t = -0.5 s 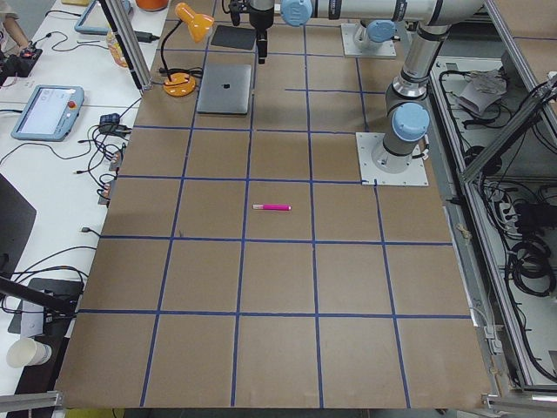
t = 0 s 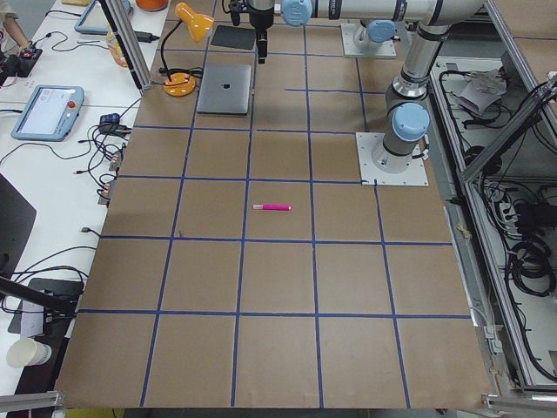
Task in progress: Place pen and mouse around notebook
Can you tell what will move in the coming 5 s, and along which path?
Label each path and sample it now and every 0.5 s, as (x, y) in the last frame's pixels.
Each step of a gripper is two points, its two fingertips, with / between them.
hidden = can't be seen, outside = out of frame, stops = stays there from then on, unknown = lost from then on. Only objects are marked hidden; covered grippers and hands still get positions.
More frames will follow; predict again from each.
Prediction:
pink pen: (272, 207) (272, 207) (272, 207) (272, 207) (272, 207) (272, 207) (270, 197) (267, 168) (265, 141) (269, 120) (272, 100)
right gripper: (262, 64)/(262, 58) (260, 91)/(260, 85) (257, 119)/(257, 112) (255, 147)/(255, 139) (260, 172)/(260, 164) (264, 197)/(264, 189) (266, 203)/(266, 195) (263, 173)/(262, 167) (261, 145)/(261, 141) (265, 123)/(267, 121) (269, 101)/(272, 100)

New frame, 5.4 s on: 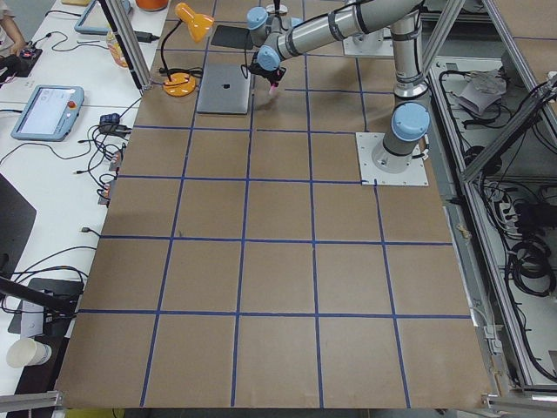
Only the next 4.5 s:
white computer mouse: (277, 10) (276, 8) (276, 6) hidden hidden hidden (231, 29) (231, 32) stops
right gripper: (272, 84)/(277, 85) (268, 84)/(279, 84) (264, 81)/(280, 82) (256, 64)/(269, 72) (258, 65)/(266, 68) (261, 67)/(264, 64) stops
left gripper: (277, 12)/(277, 6) (276, 11)/(276, 5) (276, 10)/(276, 3) outside outside outside (229, 32)/(231, 26) (228, 33)/(231, 27) (228, 32)/(231, 25) (233, 20)/(235, 14)

